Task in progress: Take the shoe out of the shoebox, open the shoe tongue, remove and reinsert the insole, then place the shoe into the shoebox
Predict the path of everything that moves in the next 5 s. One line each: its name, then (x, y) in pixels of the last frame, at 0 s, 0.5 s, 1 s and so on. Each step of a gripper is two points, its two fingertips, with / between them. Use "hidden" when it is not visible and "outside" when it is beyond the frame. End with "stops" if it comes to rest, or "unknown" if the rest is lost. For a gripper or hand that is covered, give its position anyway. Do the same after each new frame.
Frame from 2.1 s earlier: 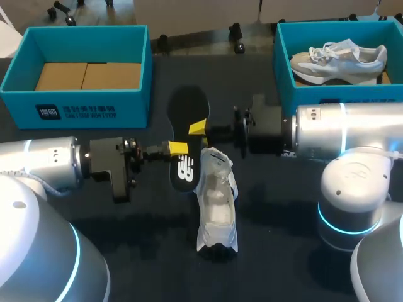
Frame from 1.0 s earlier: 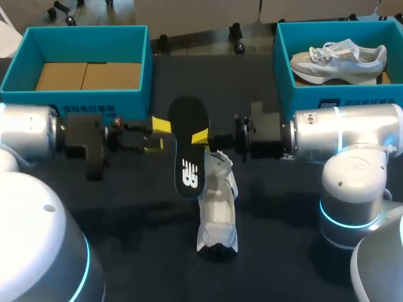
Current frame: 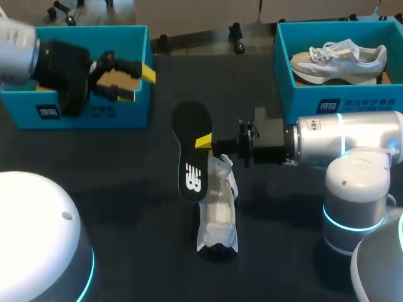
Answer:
robot's left gripper: (154, 77)/(135, 95) (163, 63)/(136, 80) (170, 63)/(138, 80) (193, 73)/(154, 86) (209, 74)/(168, 81) (225, 84)/(184, 86) (211, 67)/(171, 75) (179, 70)/(145, 85) (157, 71)/(134, 96) (151, 78)/(138, 106) (154, 101)/(147, 128)

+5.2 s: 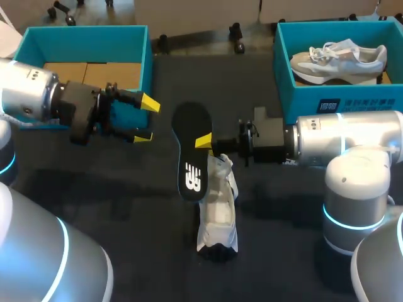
black insole with white logo: (192, 150) (192, 150) (192, 150) (192, 150) (192, 150) (192, 150) (192, 151) (191, 151) (181, 158) (164, 168) (157, 185)
robot's left gripper: (158, 110)/(152, 136) (163, 107)/(157, 136) (173, 114)/(171, 143) (183, 119)/(183, 143) (190, 125)/(190, 139) (193, 125)/(193, 134) (196, 128)/(196, 131) (197, 130)/(197, 132) (182, 139)/(182, 141) (166, 152)/(166, 154) (166, 162)/(166, 164)
robot's right gripper: (195, 145)/(196, 146) (195, 145)/(196, 146) (195, 145)/(196, 146) (195, 145)/(196, 146) (195, 145)/(196, 146) (195, 145)/(196, 146) (195, 145)/(196, 146) (194, 142)/(197, 150) (204, 142)/(211, 160) (229, 149)/(233, 165) (234, 155)/(239, 168)

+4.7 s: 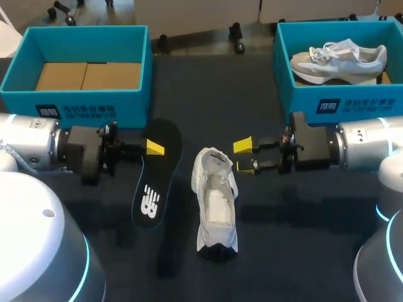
black insole with white logo: (157, 172) (157, 195) (158, 218) (165, 236) (165, 244) (165, 249) (169, 249) (173, 250) (180, 248) (185, 246) (189, 244)
robot's left gripper: (163, 152)/(163, 154) (169, 178)/(169, 180) (166, 195)/(166, 197) (181, 218)/(180, 221) (181, 218)/(180, 221) (183, 231)/(183, 234) (186, 228)/(185, 231) (190, 232)/(190, 235) (197, 230)/(197, 233) (203, 227)/(203, 230) (204, 226)/(204, 228)
robot's right gripper: (234, 150)/(237, 166) (240, 170)/(247, 176) (271, 193)/(276, 184) (287, 201)/(288, 181) (290, 204)/(289, 178) (287, 223)/(283, 188) (287, 223)/(283, 187) (272, 227)/(266, 190) (259, 233)/(254, 198) (250, 237)/(247, 203) (247, 237)/(245, 203)

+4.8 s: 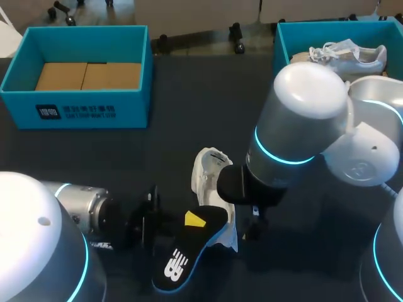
black insole with white logo: (188, 245) (190, 242) (191, 238) (191, 234) (193, 236) (195, 238) (201, 238) (202, 236) (205, 233) stops
robot's left gripper: (204, 226)/(204, 229) (205, 226)/(205, 229) (204, 222)/(204, 225) (200, 219)/(200, 221) (202, 222)/(202, 224) (209, 223)/(208, 226) (216, 225)/(216, 227) (215, 222)/(215, 225) (220, 219)/(219, 222) stops

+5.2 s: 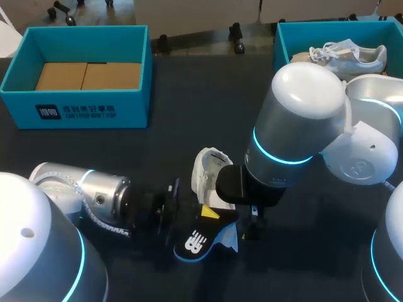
black insole with white logo: (203, 232) (204, 229) (205, 226) (207, 223) (210, 220) (212, 218) (214, 216) (215, 216) stops
robot's left gripper: (219, 219)/(218, 221) (219, 217)/(219, 219) (217, 217)/(216, 219) (218, 215)/(217, 217) (219, 211)/(219, 214) (219, 209)/(219, 211) (218, 208)/(218, 210) (220, 208)/(220, 210) (219, 208)/(219, 212) (222, 207)/(221, 216) (223, 211)/(222, 215)

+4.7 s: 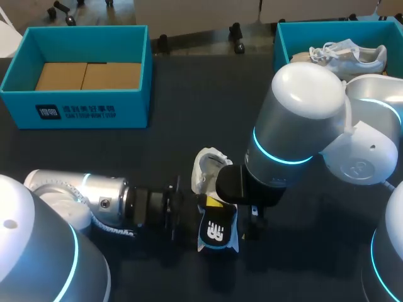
black insole with white logo: (217, 218) (219, 216) (219, 216) (218, 214) (218, 211) (217, 209) (218, 208) (219, 205) (219, 202) stops
robot's left gripper: (222, 207)/(221, 216) (223, 212)/(222, 215) (223, 213)/(223, 216) (221, 210)/(221, 212) (220, 206)/(219, 208) (220, 205)/(220, 213) (224, 207)/(222, 216) (230, 211)/(229, 214) (230, 209)/(229, 212) (226, 206)/(226, 208) (225, 203)/(225, 205)

